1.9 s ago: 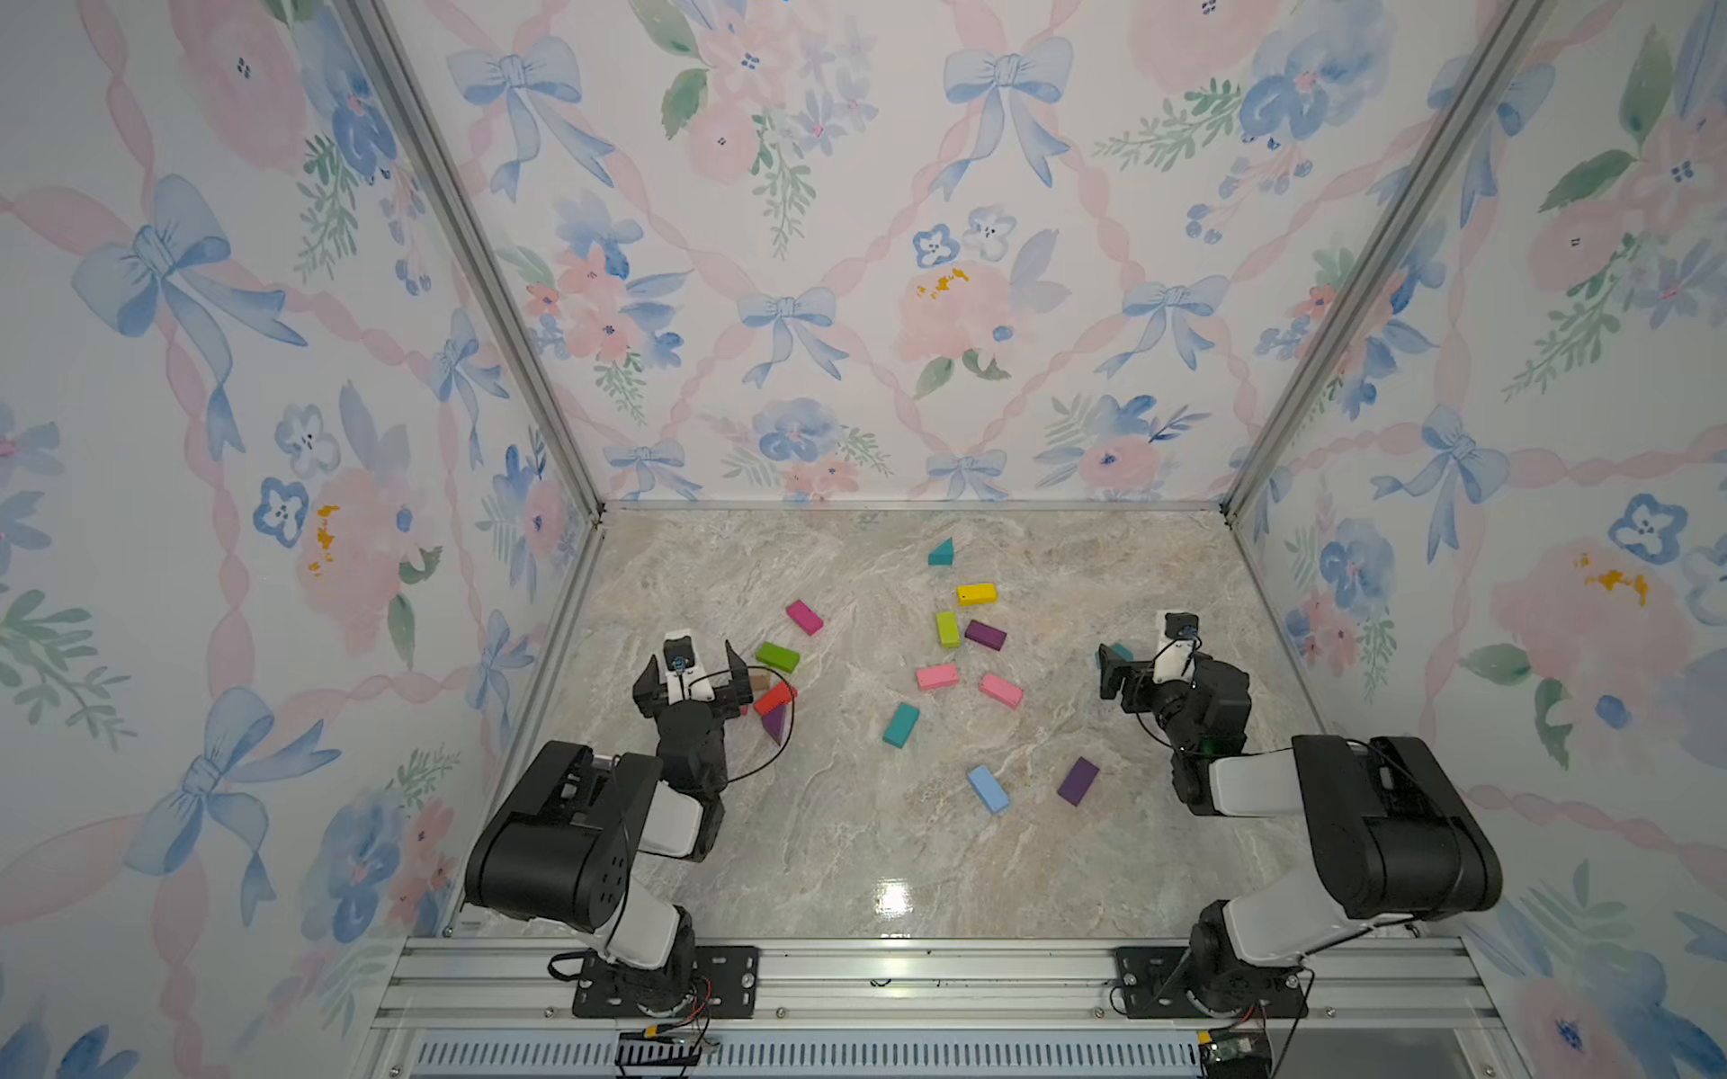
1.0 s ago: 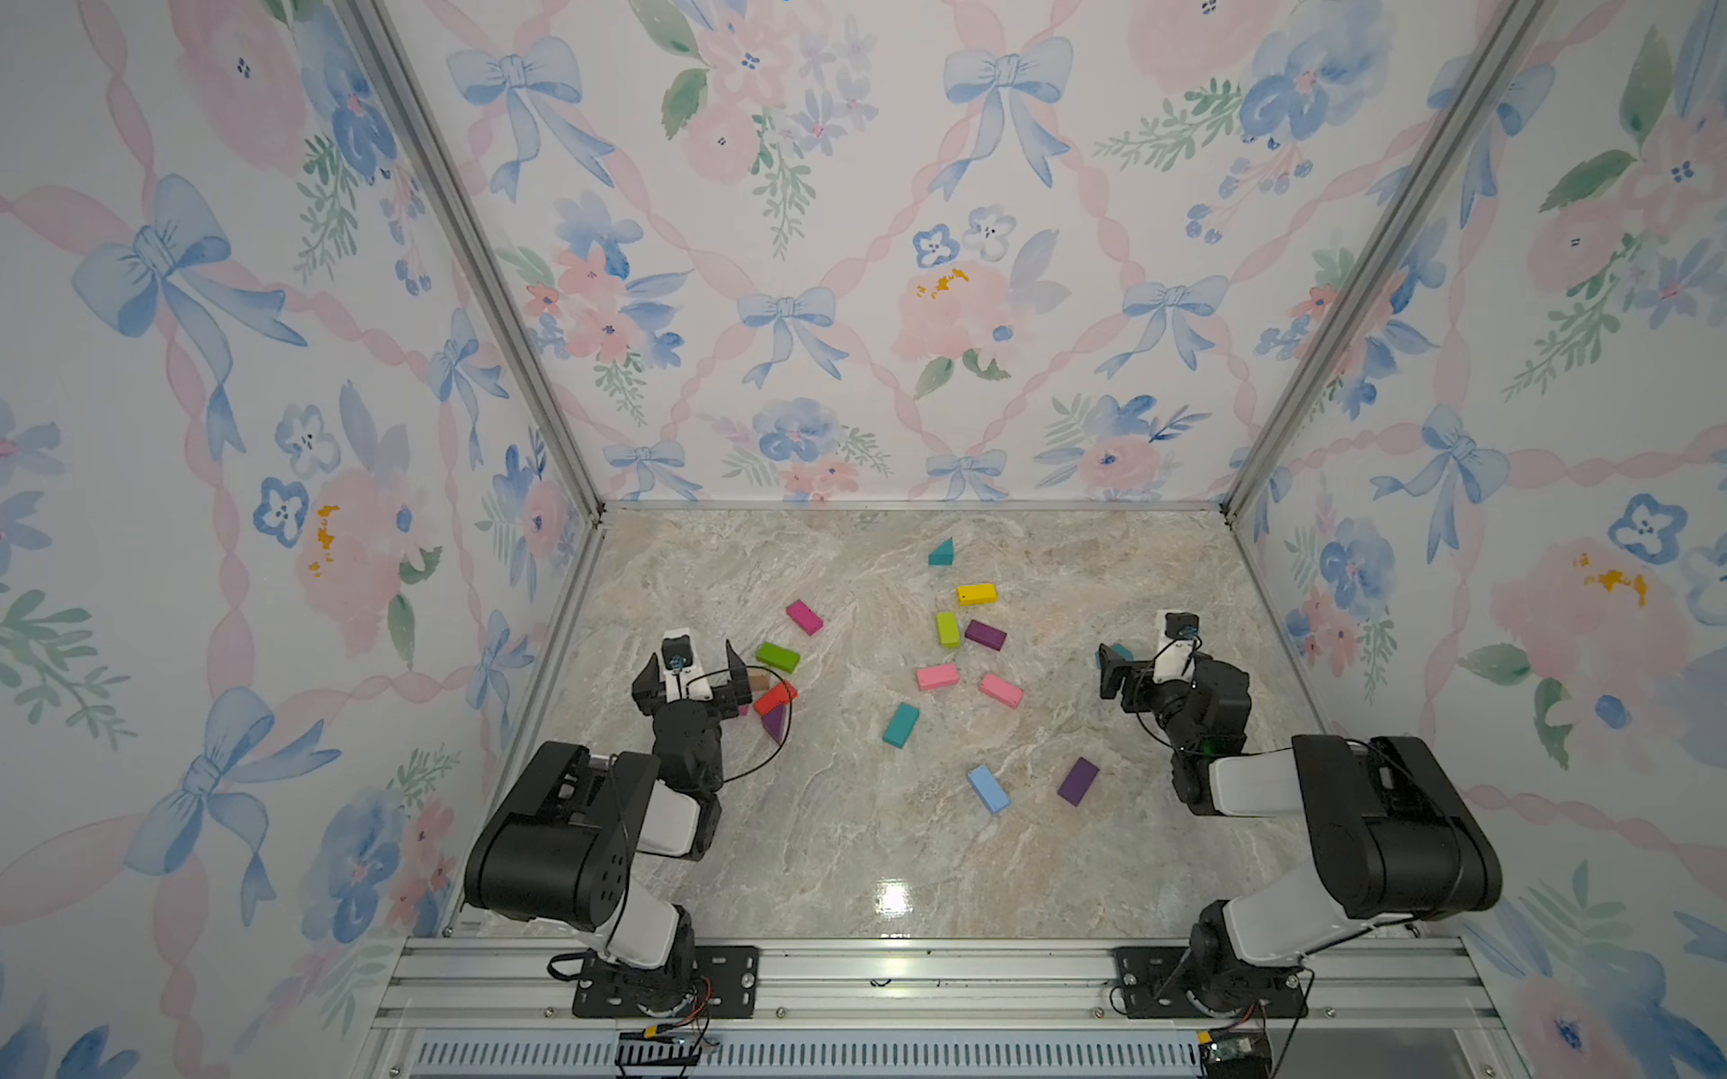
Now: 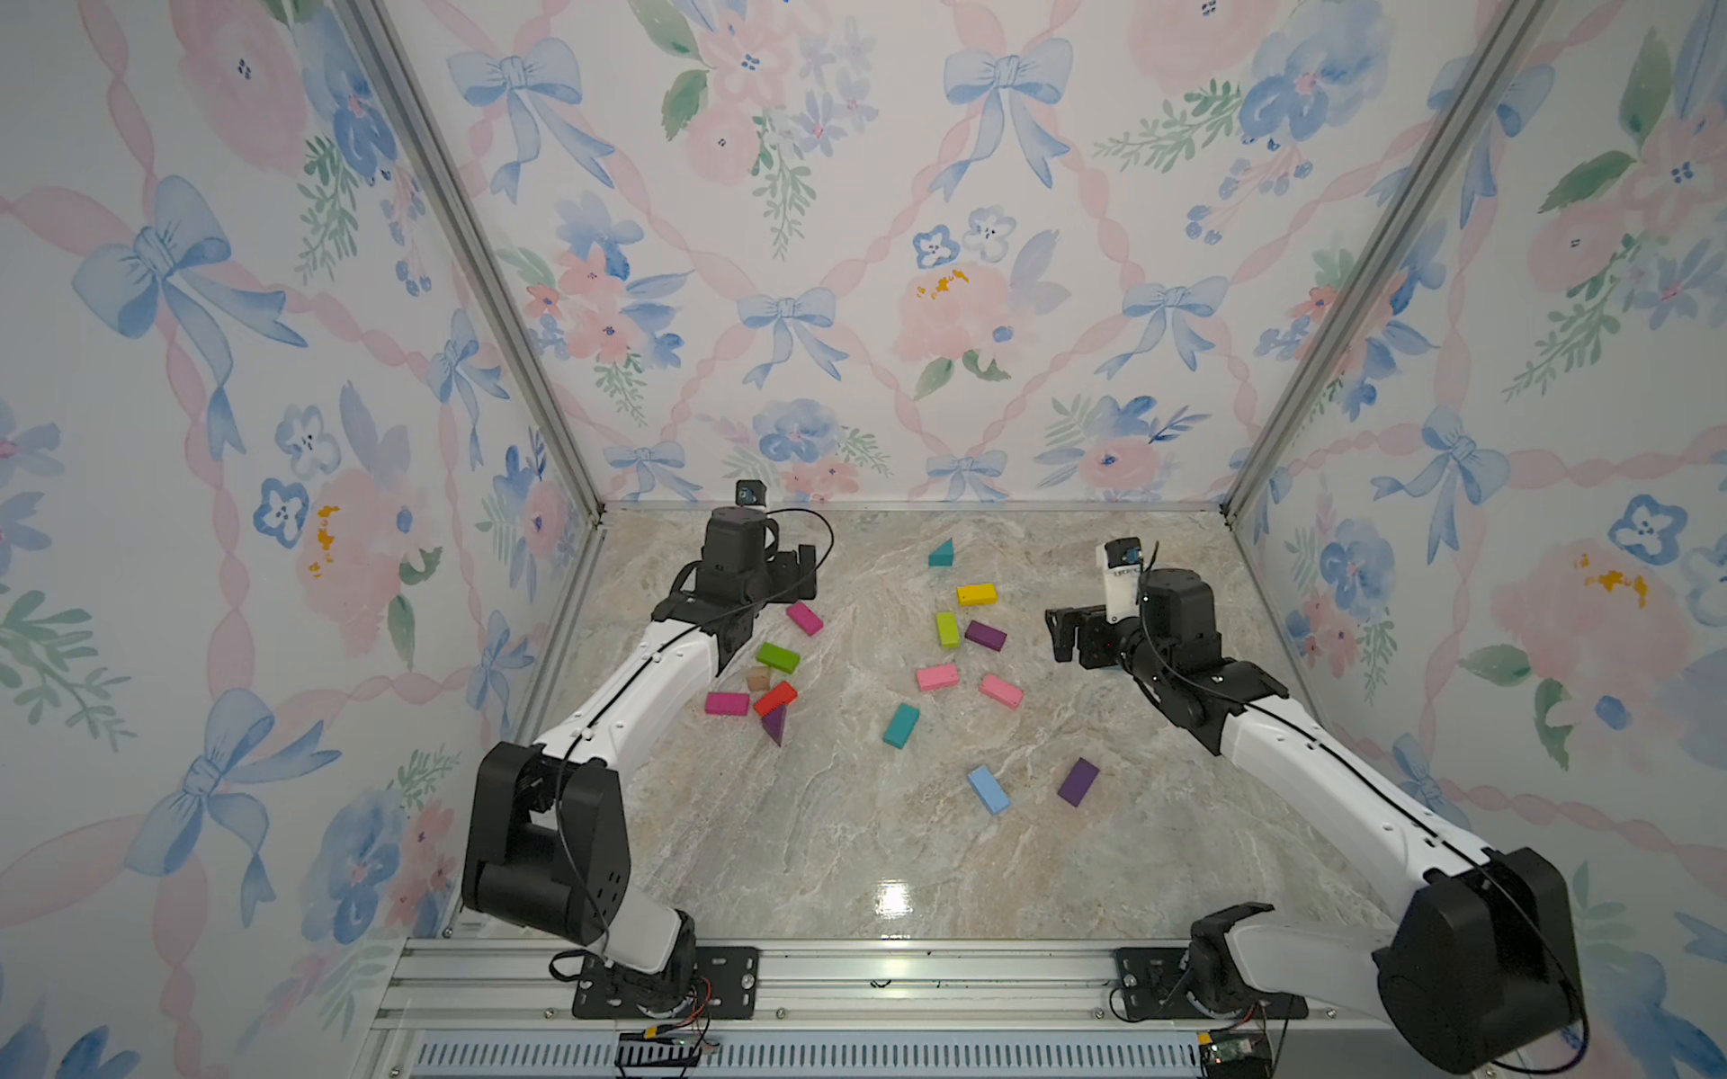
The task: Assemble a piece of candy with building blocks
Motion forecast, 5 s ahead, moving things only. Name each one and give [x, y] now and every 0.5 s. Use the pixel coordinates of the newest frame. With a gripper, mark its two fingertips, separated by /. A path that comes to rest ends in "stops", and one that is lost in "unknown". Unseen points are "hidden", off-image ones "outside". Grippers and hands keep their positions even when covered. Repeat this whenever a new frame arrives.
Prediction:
green rectangular block: [777, 655] [777, 655] [777, 655] [777, 655] hidden hidden hidden [842, 672] stops
robot's left gripper: [741, 553]/[809, 553] [741, 630]/[802, 634] [752, 646]/[802, 652] [764, 649]/[804, 656] [760, 661]/[807, 668] [769, 672]/[804, 679] [831, 678]/[867, 685] [817, 656]/[866, 662] [798, 598]/[845, 616] [788, 598]/[832, 617] [795, 614]/[826, 627]
robot's right gripper: [1049, 613]/[1116, 604] [983, 666]/[1041, 648] [977, 664]/[1032, 641] [999, 654]/[1056, 634] [1006, 664]/[1062, 643] [1003, 667]/[1059, 645] [992, 675]/[1047, 655] [990, 679]/[1046, 661] stops

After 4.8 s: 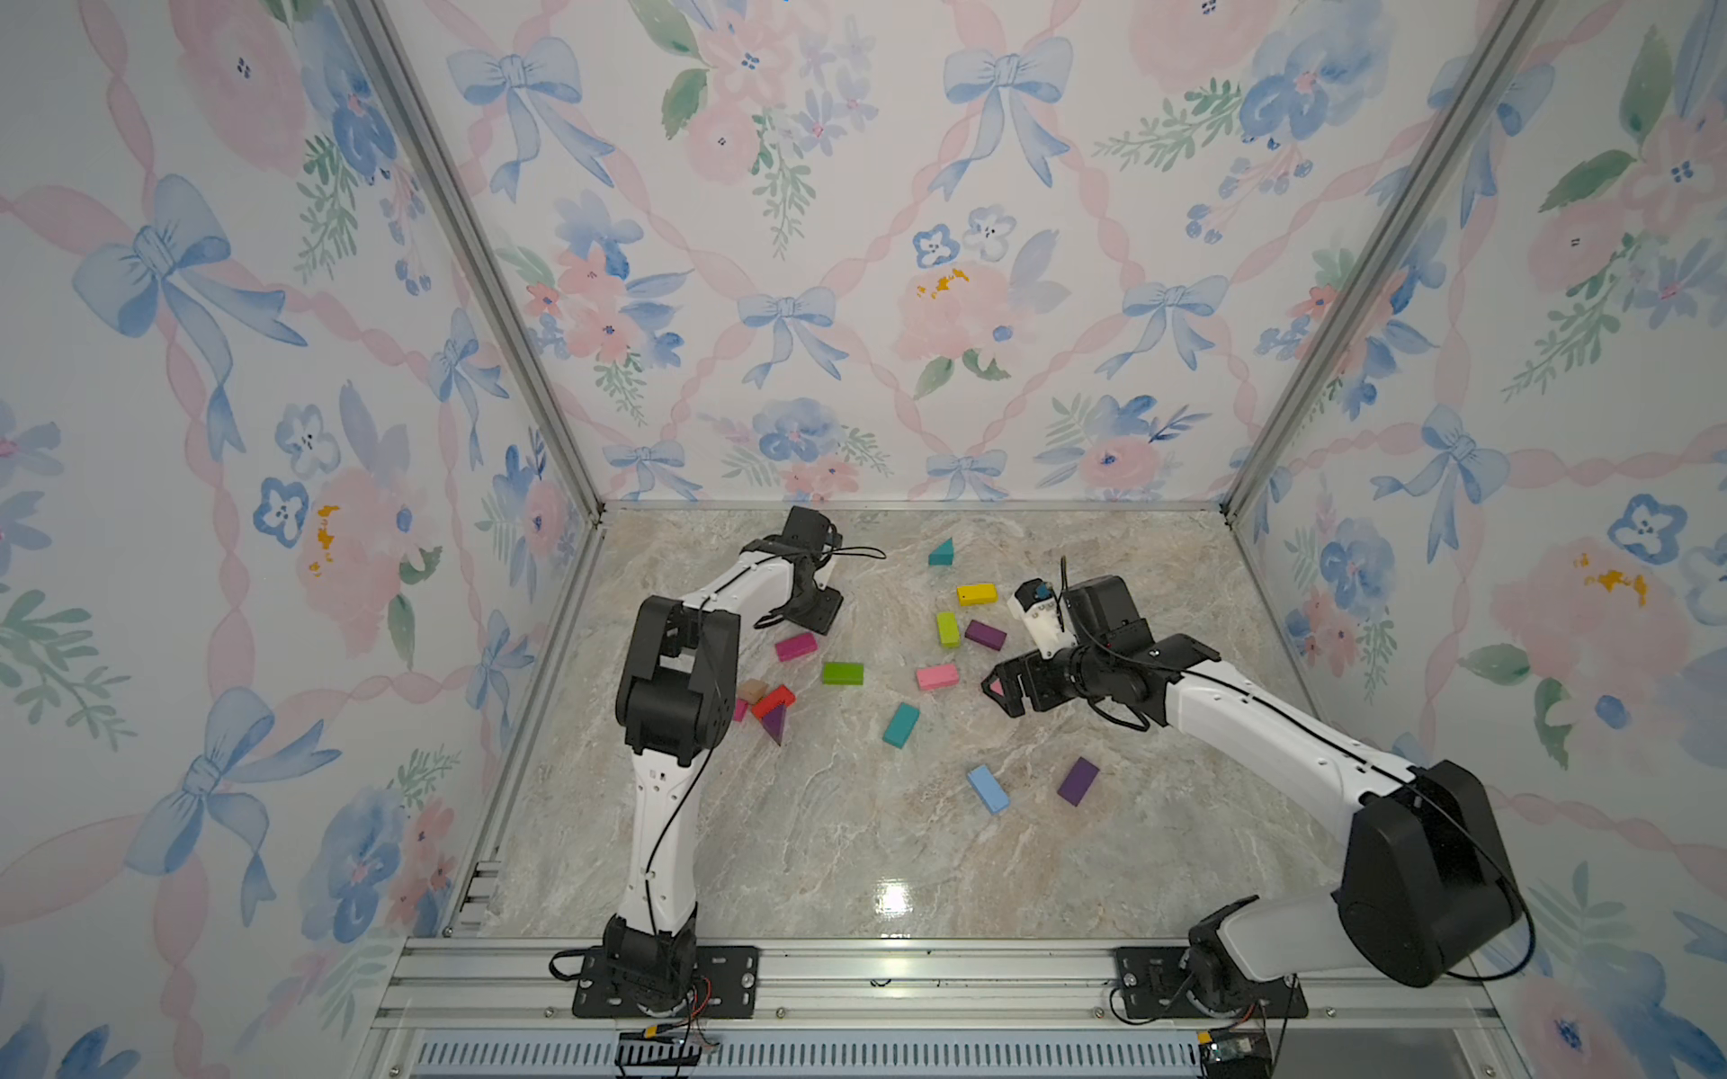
robot's left gripper: [796, 608]/[829, 622] [779, 624]/[821, 636] [775, 669]/[818, 674] [788, 695]/[827, 696] [808, 691]/[846, 691] [818, 690]/[856, 691] [821, 686]/[859, 687] [820, 678]/[859, 679] stops

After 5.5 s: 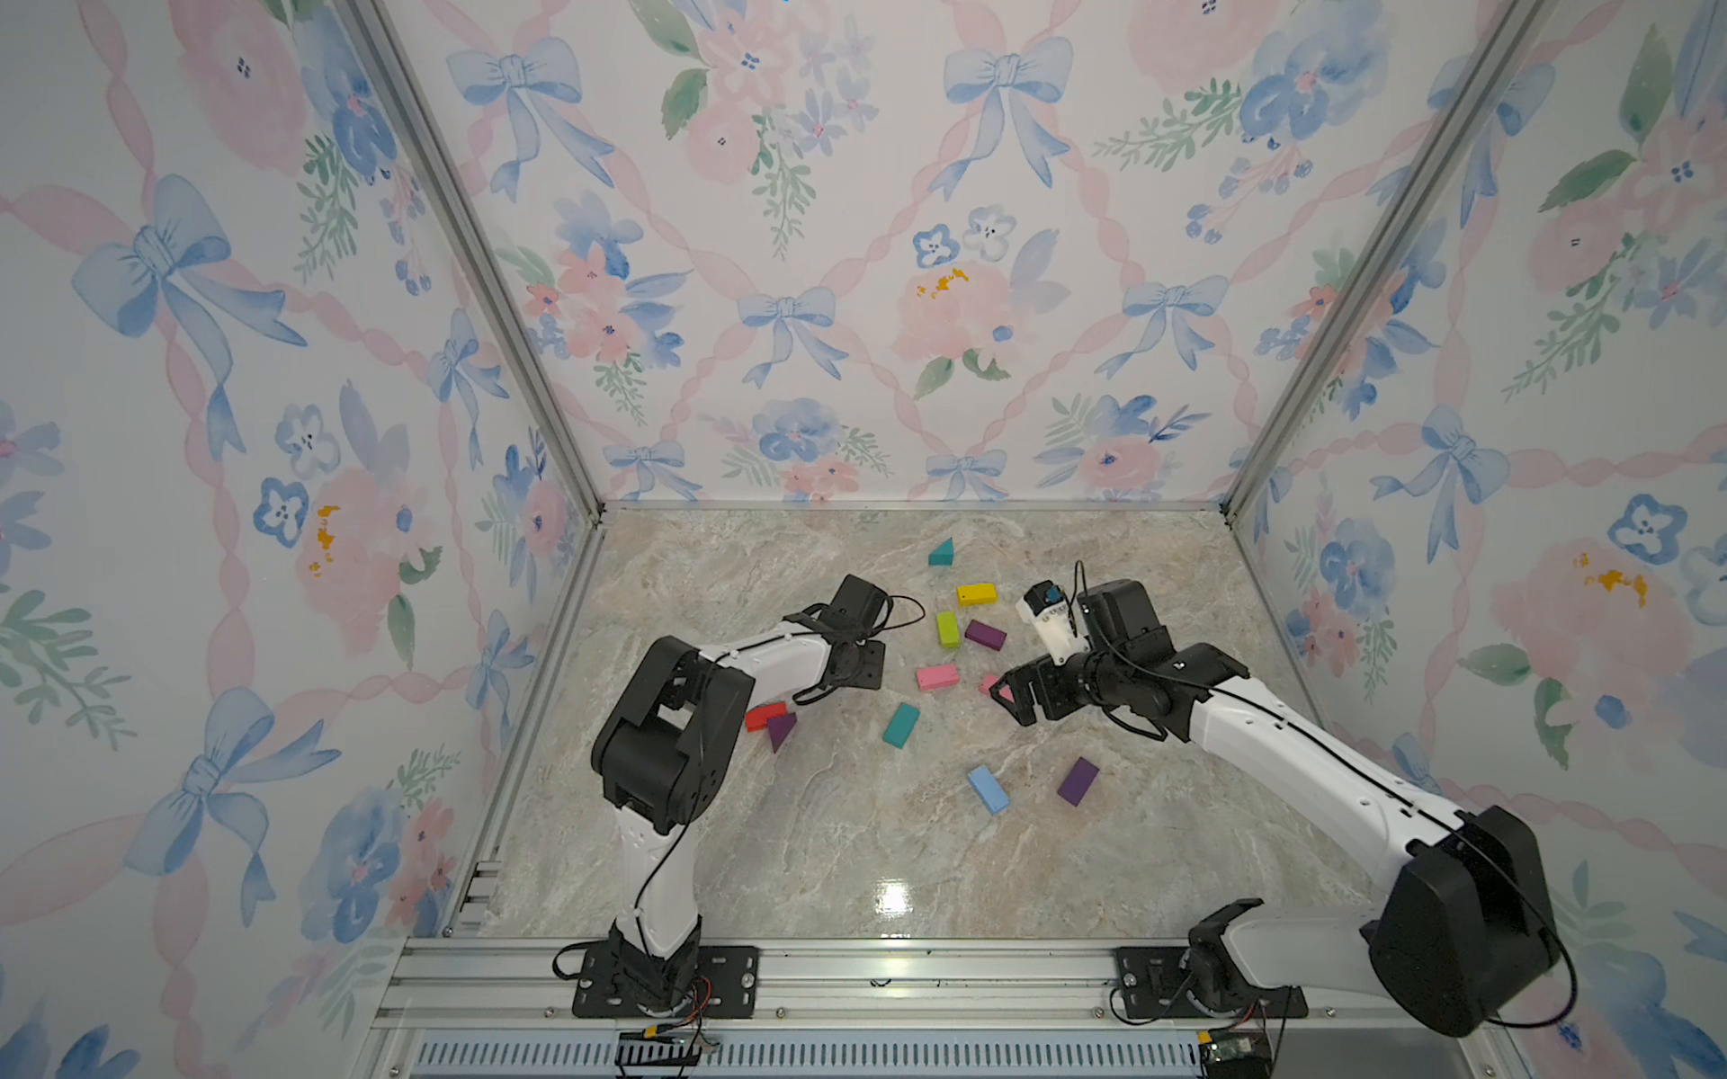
robot's left gripper: [835, 665]/[873, 669] [833, 662]/[880, 666] [794, 648]/[850, 646] [736, 693]/[795, 682] [735, 716]/[792, 701] [745, 712]/[798, 699] [747, 717]/[794, 707] [755, 713]/[795, 704] [807, 700]/[848, 696] [835, 686]/[874, 685] [838, 678]/[880, 677]
robot's right gripper: [994, 692]/[1048, 666] [995, 691]/[1049, 666] [960, 714]/[1010, 681] [890, 736]/[938, 699] [883, 745]/[929, 708] [902, 727]/[949, 694] [934, 709]/[980, 682] [945, 710]/[991, 686] [957, 701]/[1004, 675] [973, 701]/[1021, 677] [981, 695]/[1030, 673]

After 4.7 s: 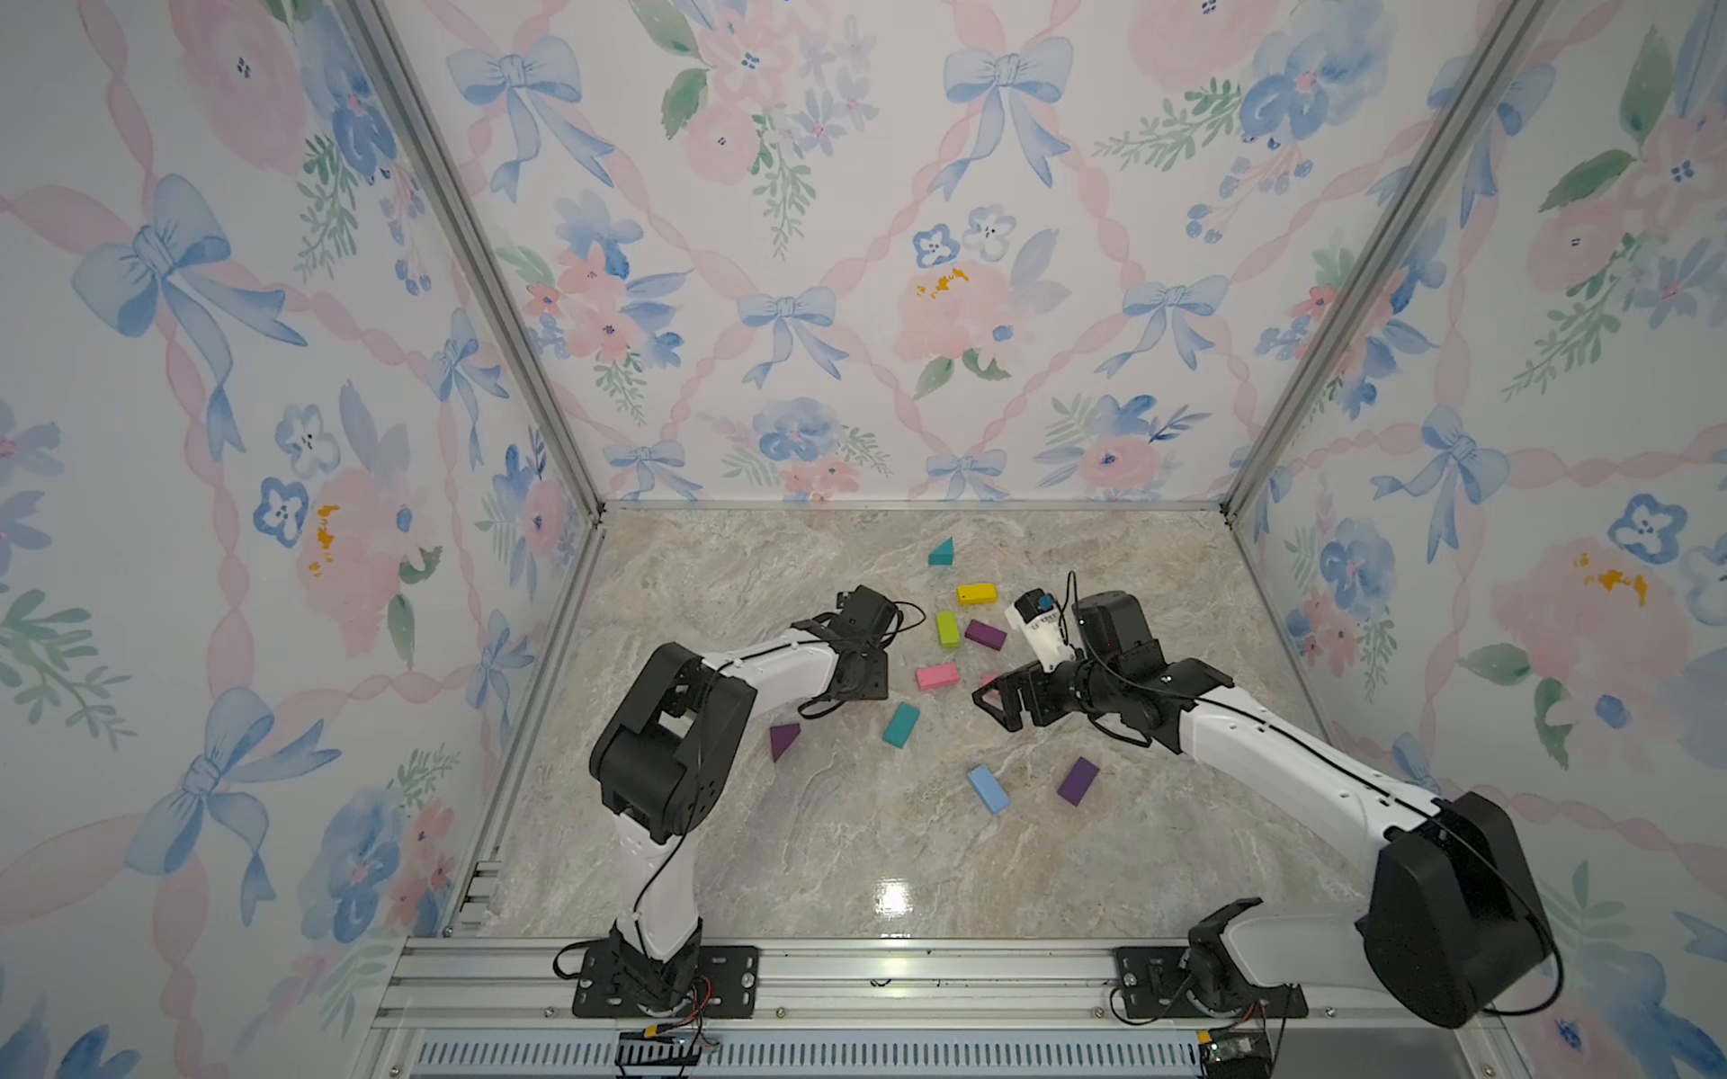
robot's left gripper: [837, 684]/[876, 683] [833, 679]/[883, 678] [744, 643]/[803, 632] [680, 687]/[735, 669] [681, 723]/[740, 707] [694, 711]/[754, 700] [699, 709]/[748, 701] [707, 706]/[747, 700] [760, 715]/[799, 713] [793, 692]/[831, 693] [793, 682]/[830, 683]
robot's right gripper: [976, 697]/[1025, 674] [982, 696]/[1032, 673] [934, 718]/[979, 683] [809, 742]/[846, 698] [809, 745]/[847, 702] [832, 728]/[872, 688] [843, 714]/[883, 676] [853, 718]/[893, 680] [891, 699]/[935, 667] [910, 713]/[955, 683] [913, 716]/[959, 686]

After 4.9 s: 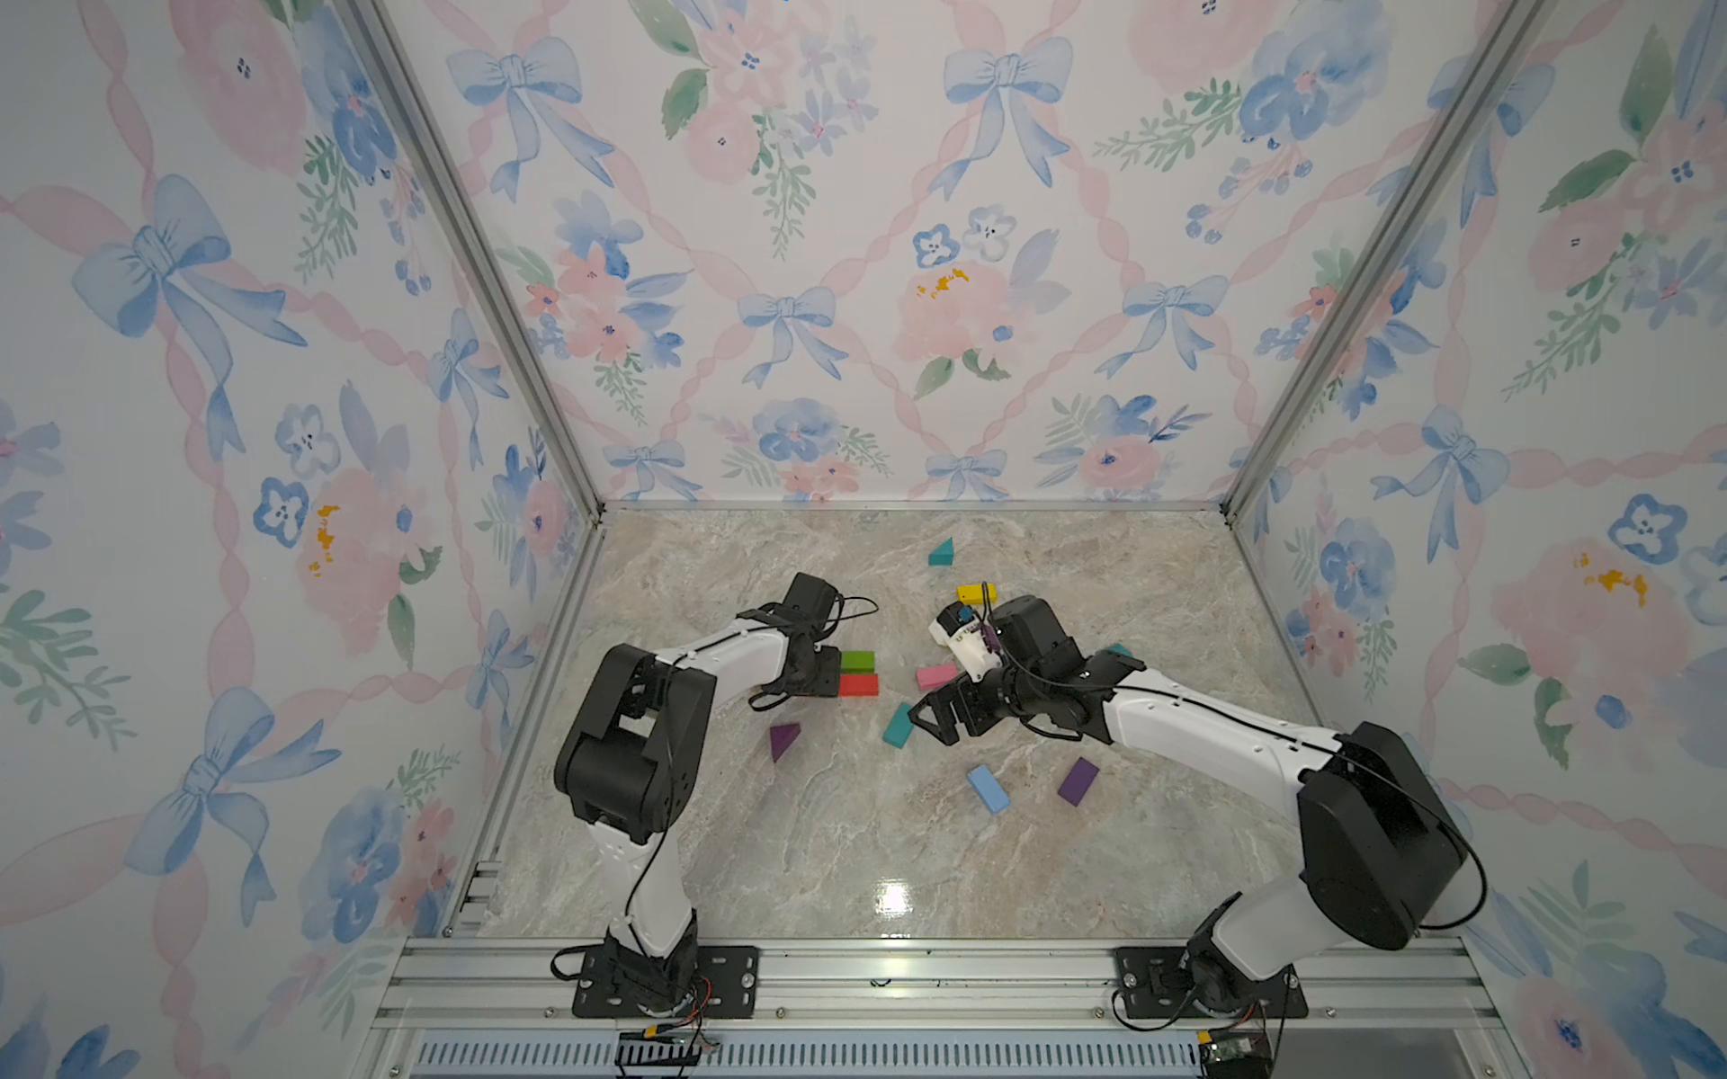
teal rectangular block: [901, 723] hidden hidden hidden hidden hidden hidden [823, 723] [815, 721] stops
robot's left gripper: [793, 682]/[830, 684] [789, 675]/[838, 676] [751, 649]/[814, 641] [749, 653]/[809, 644] [743, 646]/[803, 637] [738, 644]/[797, 633] stops
robot's right gripper: [912, 715]/[958, 686] [916, 728]/[963, 695] [878, 743]/[920, 702] [884, 752]/[920, 704] [883, 759]/[907, 720] [849, 744]/[880, 723] [819, 727]/[858, 714] [817, 737]/[855, 724] [808, 748]/[843, 736] [806, 739]/[830, 730] [809, 761]/[846, 743]

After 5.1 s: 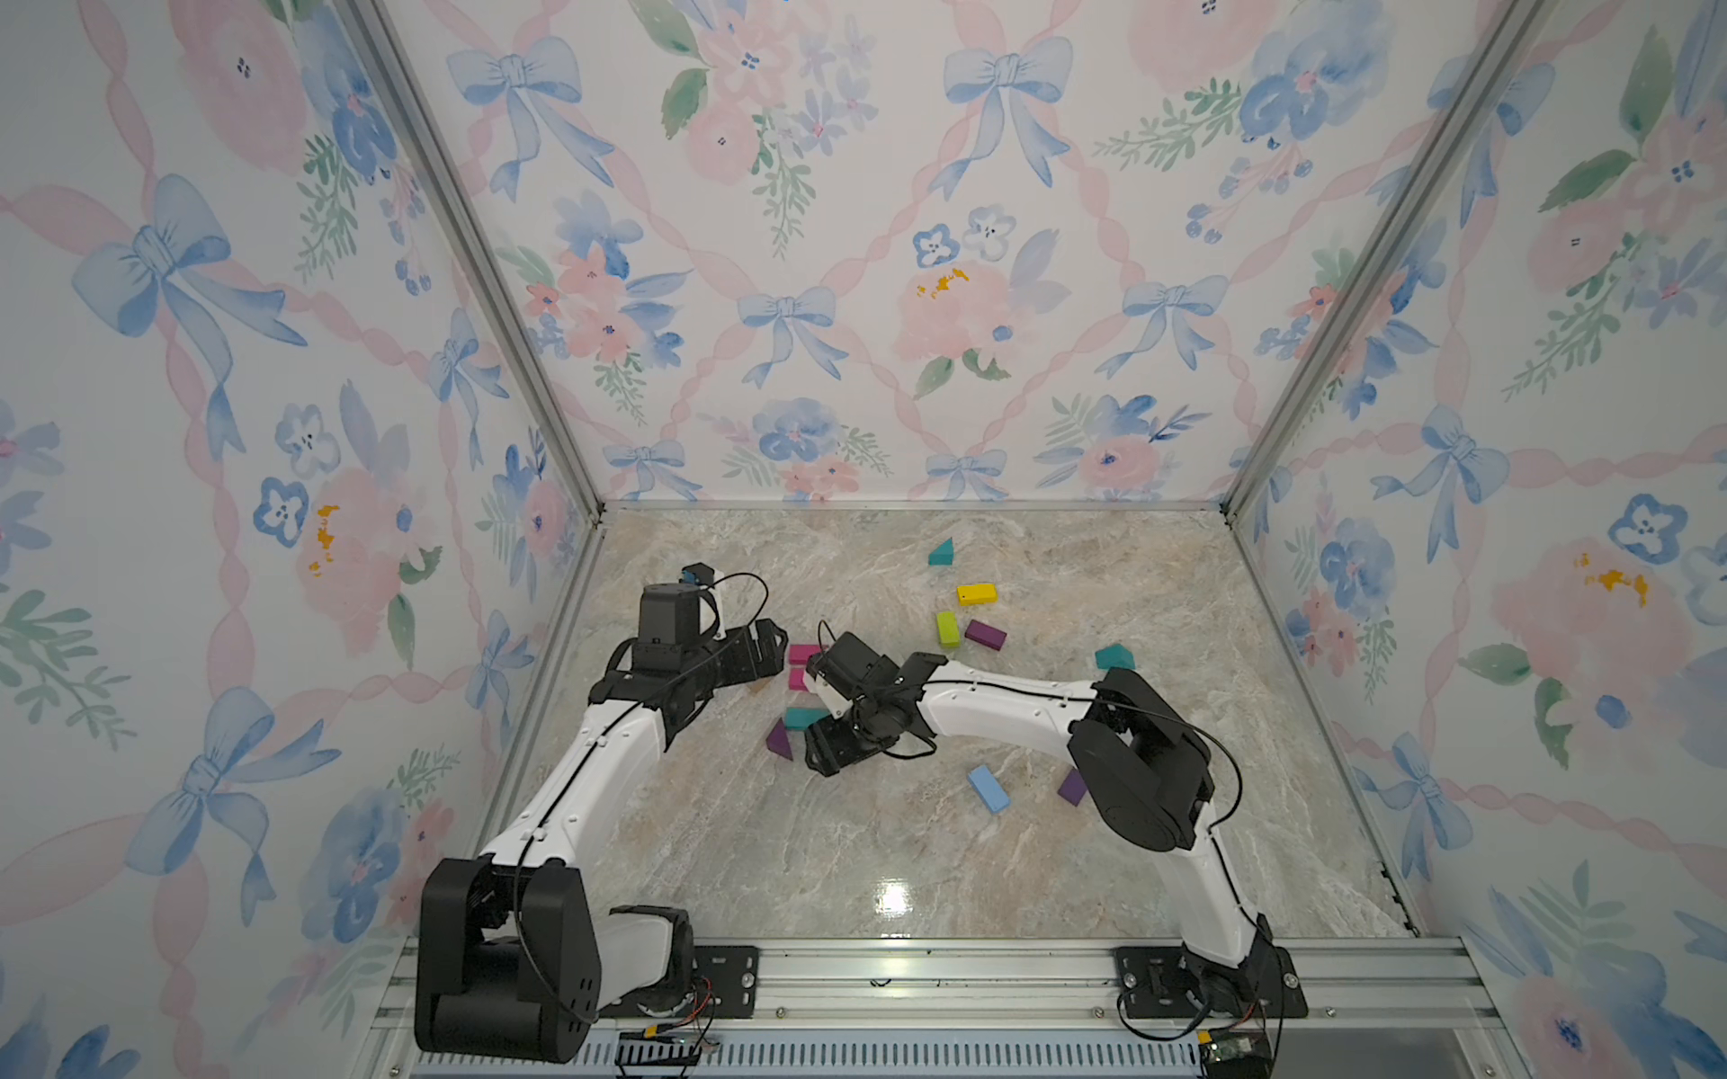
robot's left gripper: [726, 651]/[786, 637] [701, 645]/[759, 623] [699, 641]/[755, 618] [700, 642]/[756, 618] [699, 641]/[756, 617] [700, 636]/[756, 613] [703, 636]/[759, 613] [794, 648]/[850, 644] [807, 663]/[865, 661] [805, 666]/[863, 665] [782, 662]/[839, 656]
robot's right gripper: [808, 764]/[845, 746] [774, 756]/[810, 742] [762, 750]/[796, 739] [764, 733]/[798, 723] [771, 736]/[804, 723] [783, 734]/[817, 720] [793, 735]/[828, 718] [912, 683]/[966, 668] [911, 683]/[958, 671] [917, 686]/[955, 674] [906, 711]/[941, 697]

